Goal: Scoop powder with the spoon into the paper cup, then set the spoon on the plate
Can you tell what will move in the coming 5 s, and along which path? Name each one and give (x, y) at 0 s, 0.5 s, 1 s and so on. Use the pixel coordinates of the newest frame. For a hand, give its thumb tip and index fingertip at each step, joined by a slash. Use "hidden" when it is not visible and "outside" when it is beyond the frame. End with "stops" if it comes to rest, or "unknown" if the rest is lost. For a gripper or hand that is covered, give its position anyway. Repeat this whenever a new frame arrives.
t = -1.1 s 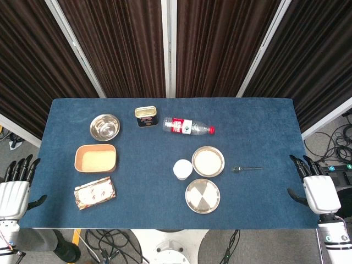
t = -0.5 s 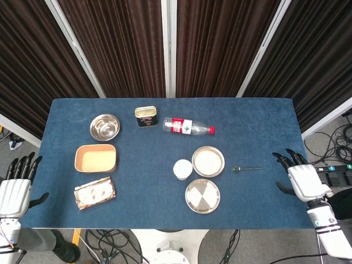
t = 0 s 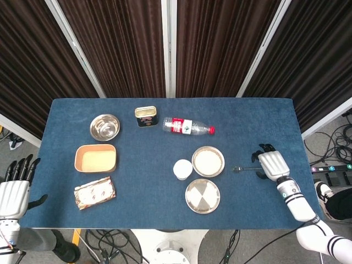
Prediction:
clear plastic spoon: (246, 169) (246, 169) (246, 169) (246, 169) (246, 169) (247, 166) (239, 161) (223, 157) (216, 157) (214, 156) (215, 154)
right robot hand: (256, 173)/(253, 161) (249, 173)/(246, 164) (249, 172)/(246, 165) (250, 173)/(247, 167) (248, 172)/(246, 167) (249, 169)/(247, 164) (242, 162)/(239, 156) (225, 157)/(220, 149) (217, 156)/(214, 147) stops

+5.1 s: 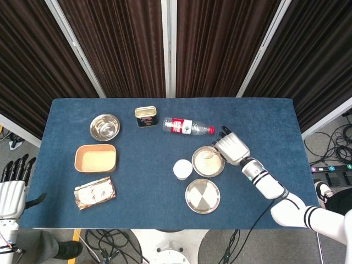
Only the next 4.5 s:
clear plastic spoon: (215, 153) (196, 158) (186, 158) (186, 156) (186, 156) (190, 156) (196, 171) (199, 186) (201, 194) (202, 194)
left robot hand: (46, 194)/(36, 158) (45, 194)/(34, 159) (42, 197)/(30, 162) (42, 197)/(30, 162) (42, 198)/(30, 162) (43, 197)/(31, 162) (44, 196)/(31, 161) (45, 197)/(32, 161) (45, 199)/(33, 163) (47, 196)/(37, 161)
right robot hand: (219, 155)/(213, 145) (198, 157)/(193, 150) (187, 155)/(179, 146) (186, 156)/(184, 151) (186, 155)/(183, 150) (189, 156)/(182, 153) (194, 168)/(191, 164) (198, 182)/(198, 175) (203, 192)/(198, 185) (247, 181)/(238, 155)

